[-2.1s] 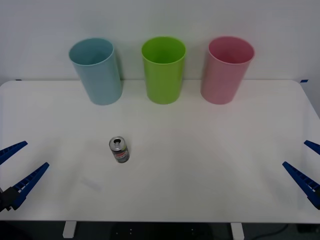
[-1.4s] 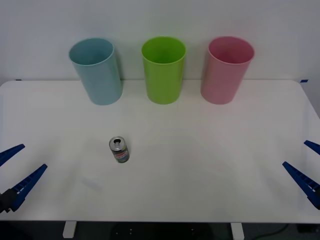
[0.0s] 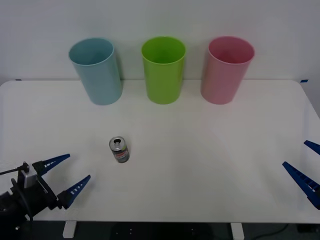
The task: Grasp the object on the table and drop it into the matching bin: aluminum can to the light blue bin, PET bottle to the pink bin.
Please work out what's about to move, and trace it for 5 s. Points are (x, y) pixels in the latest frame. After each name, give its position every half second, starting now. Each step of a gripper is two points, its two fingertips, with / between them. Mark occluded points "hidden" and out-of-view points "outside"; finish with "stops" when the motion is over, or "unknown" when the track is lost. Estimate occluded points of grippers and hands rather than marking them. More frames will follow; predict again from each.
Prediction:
black aluminum soda can: (119, 149) (119, 149) (119, 149) (119, 149) (119, 149) (119, 150) (119, 152) (110, 149) (95, 142) (80, 132) (61, 109)
robot's left gripper: (88, 175)/(69, 156) (105, 169)/(87, 151) (117, 164)/(98, 147) (126, 159)/(108, 142) (133, 155)/(115, 139) (132, 154)/(118, 141) (126, 147)/(124, 146) (118, 145)/(116, 144) (102, 137)/(101, 136) (86, 126)/(85, 125) (68, 103)/(66, 102)

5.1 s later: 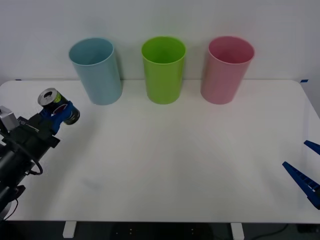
black aluminum soda can: (59, 106) (40, 78) (40, 55) (64, 42) (79, 33) (81, 30) (82, 27) (98, 67) hidden hidden hidden
robot's left gripper: (65, 99)/(64, 98) (45, 70)/(43, 70) (46, 47)/(43, 47) (70, 36)/(68, 36) (83, 28)/(81, 28) (87, 24)/(85, 24) (86, 23)/(83, 23) (98, 25)/(72, 22) (98, 30)/(70, 27) (90, 39)/(64, 37) (81, 52)/(56, 51)

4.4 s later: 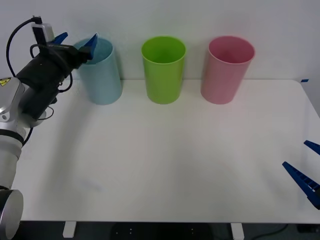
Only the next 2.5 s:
robot's left gripper: (92, 37)/(66, 35) (83, 49)/(58, 48) (68, 73)/(44, 68) (51, 102)/(26, 89) (39, 134)/(15, 115) (33, 150)/(11, 130)

